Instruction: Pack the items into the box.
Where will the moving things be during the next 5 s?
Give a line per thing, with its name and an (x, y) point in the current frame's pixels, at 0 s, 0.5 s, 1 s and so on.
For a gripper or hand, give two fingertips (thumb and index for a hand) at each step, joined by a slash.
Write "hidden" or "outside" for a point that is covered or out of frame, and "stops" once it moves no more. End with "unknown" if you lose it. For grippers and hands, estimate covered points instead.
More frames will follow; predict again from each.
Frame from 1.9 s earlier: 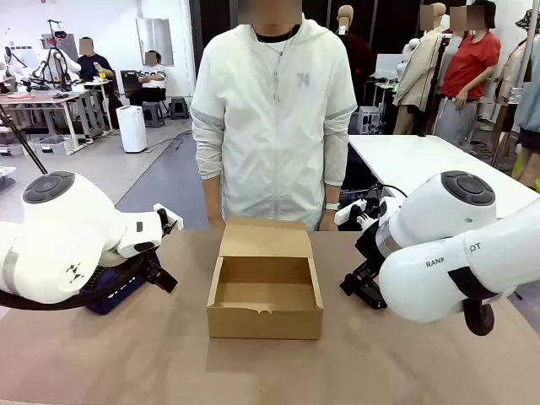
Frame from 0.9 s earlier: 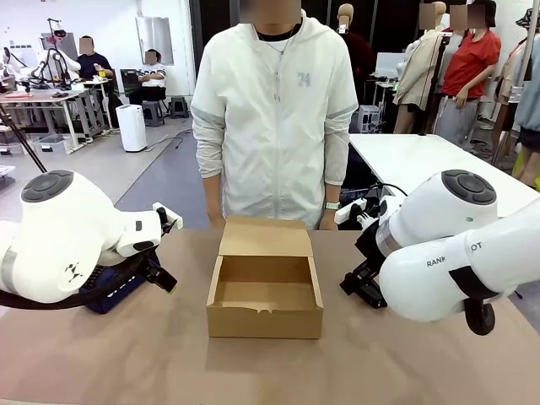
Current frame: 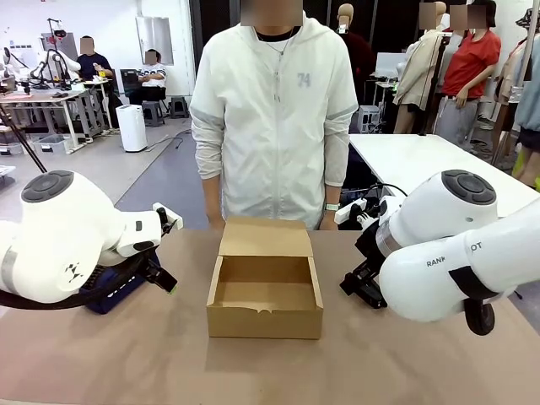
hand on the left: (225, 231)/(219, 240) (224, 231)/(219, 240) (224, 231)/(219, 240) (226, 230)/(221, 240) (221, 231)/(215, 240) (214, 231)/(208, 240) (207, 231)/(200, 240) (206, 232)/(199, 241) (209, 231)/(202, 240) (219, 231)/(213, 240) (227, 230)/(221, 240)
hand on the right: (321, 234)/(326, 243) (321, 235)/(326, 244) (321, 235)/(327, 244) (321, 210)/(319, 216) (340, 216)/(346, 225) (364, 229)/(381, 242) (387, 243)/(417, 260) (386, 244)/(416, 261) (387, 243)/(415, 260) (354, 224)/(361, 230) (331, 234)/(336, 242)
robot's left gripper: (173, 289)/(146, 272) (179, 290)/(153, 273) (157, 213)/(145, 222) outside outside outside stops
robot's right gripper: (372, 270)/(345, 290) (367, 273)/(339, 291) (376, 225)/(355, 208) (501, 208)/(497, 170) (531, 226)/(528, 186) (528, 224)/(524, 184) (530, 224)/(525, 184) (513, 233)/(496, 199) (488, 260)/(448, 254) (491, 268)/(451, 267) (472, 287)/(435, 286)

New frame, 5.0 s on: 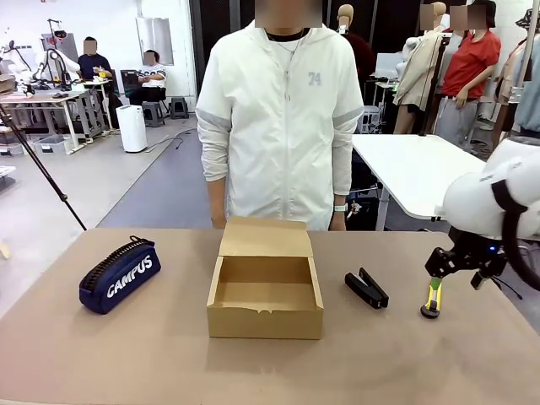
yellow utility knife: (432, 299) (432, 299) (432, 299) (432, 299) (432, 299) (432, 299) (431, 298) (428, 297) (445, 276) (445, 254) (411, 241)
robot's right gripper: (472, 287)/(435, 286) (457, 293)/(421, 289) (464, 298)/(426, 286) (453, 299)/(420, 279) (450, 301)/(415, 284) (451, 301)/(416, 287) (442, 300)/(423, 292) (437, 298)/(427, 294) (442, 292)/(432, 288) (474, 252)/(461, 250) (467, 259)/(455, 257)

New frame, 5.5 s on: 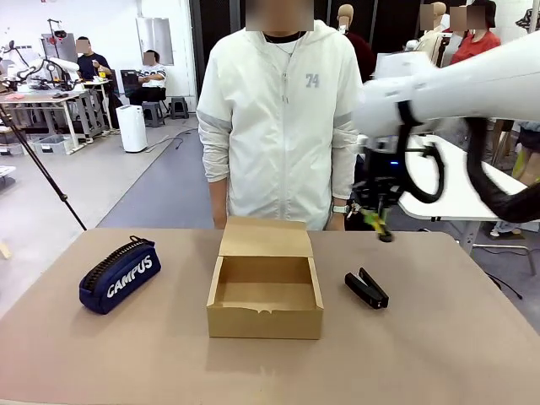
yellow utility knife: (378, 227) (305, 235) (262, 265) (269, 289) (271, 301) stops
hand on the left: (227, 230)/(222, 240) (227, 230)/(222, 240) (227, 230)/(222, 240) (227, 230)/(222, 240) (228, 230)/(223, 240) (228, 230)/(223, 240) (228, 230)/(223, 240) (227, 230)/(221, 240) (225, 230)/(219, 240) (234, 212)/(239, 214) (187, 211)/(170, 224)
hand on the right: (327, 235)/(332, 244) (327, 235)/(332, 244) (327, 235)/(332, 244) (327, 235)/(332, 244) (326, 235)/(331, 244) (326, 235)/(331, 244) (325, 235)/(330, 244) (324, 235)/(329, 244) (322, 235)/(327, 245) (315, 235)/(320, 244) (308, 235)/(313, 244)
robot's right gripper: (382, 221)/(372, 222) (302, 232)/(297, 237) (261, 259)/(259, 265) (268, 287)/(267, 292) (270, 285)/(268, 294) (279, 260)/(273, 276) (358, 213)/(341, 218) (446, 216)/(431, 190) (458, 226)/(450, 192) stops

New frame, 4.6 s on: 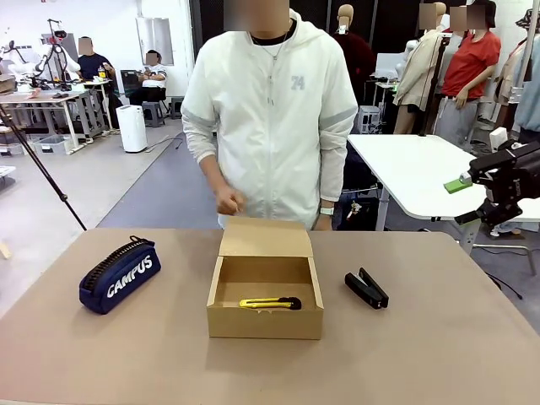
hand on the left: (236, 208)/(243, 208) (175, 212)/(152, 228) (173, 216)/(151, 234) (174, 215)/(153, 232) (175, 213)/(154, 230) (203, 221)/(191, 232) (216, 228)/(210, 237) (224, 229)/(218, 238) stops
robot's left gripper: outside outside outside outside (115, 220)/(86, 226) (121, 237)/(93, 229) (123, 249)/(94, 240) (137, 263)/(111, 255) (134, 276)/(109, 267) (130, 278)/(112, 272) (122, 275)/(116, 273)

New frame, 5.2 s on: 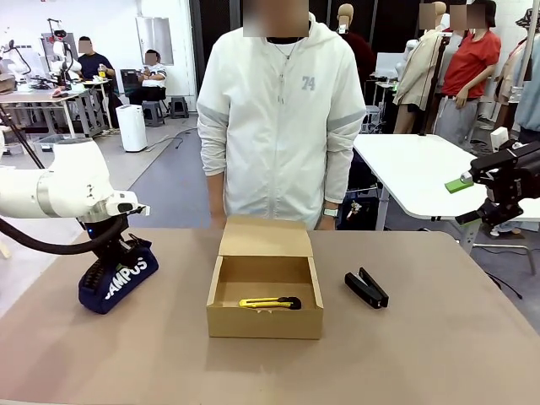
navy CAMPUS pencil case: (117, 276) (101, 261) (91, 246) (90, 233) (130, 233) (197, 241) (253, 251) (262, 266) (267, 287) (267, 292) (268, 296)
robot's left gripper: (120, 274)/(118, 274) (117, 269)/(116, 268) (71, 230)/(70, 230) (77, 234)/(75, 234) (166, 222)/(165, 221) (250, 248)/(250, 247) (258, 248)/(259, 246) (269, 262)/(270, 261) (274, 290)/(274, 289) (276, 302)/(276, 301) (276, 301)/(278, 294)

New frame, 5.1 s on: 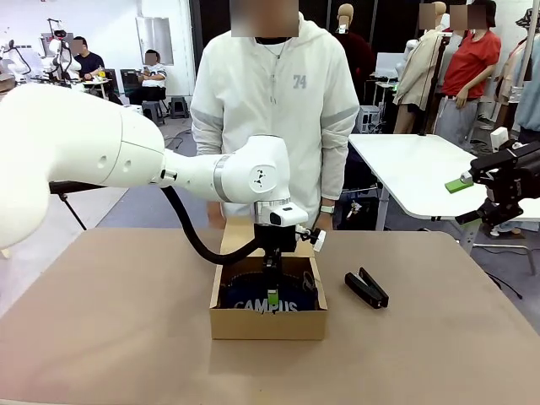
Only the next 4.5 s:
hand on the left: (225, 229)/(219, 238) (226, 229)/(220, 238) (226, 229)/(220, 239) (226, 230)/(220, 239) (226, 230)/(220, 239) (226, 230)/(220, 239) (223, 230)/(218, 239) (218, 230)/(212, 240) (213, 231)/(206, 240) (209, 231)/(202, 240)
hand on the right: (315, 234)/(320, 243) (315, 234)/(320, 243) (315, 234)/(320, 243) (315, 234)/(320, 243) (314, 231)/(319, 239) (313, 221)/(316, 229) (316, 199)/(317, 211) (329, 231)/(354, 247) (328, 236)/(353, 251) (327, 236)/(352, 251)
robot's left gripper: (275, 301)/(278, 292) (274, 286)/(279, 270) (247, 241)/(250, 227) (140, 197)/(132, 205) (96, 200)/(88, 223) stops
robot's right gripper: (457, 223)/(448, 190) (457, 223)/(448, 190) (457, 223)/(448, 190) (458, 223)/(448, 190) (458, 223)/(448, 190) (458, 223)/(448, 190) (458, 223)/(448, 190) (458, 223)/(448, 190) (457, 223)/(446, 192) (412, 233)/(381, 222)

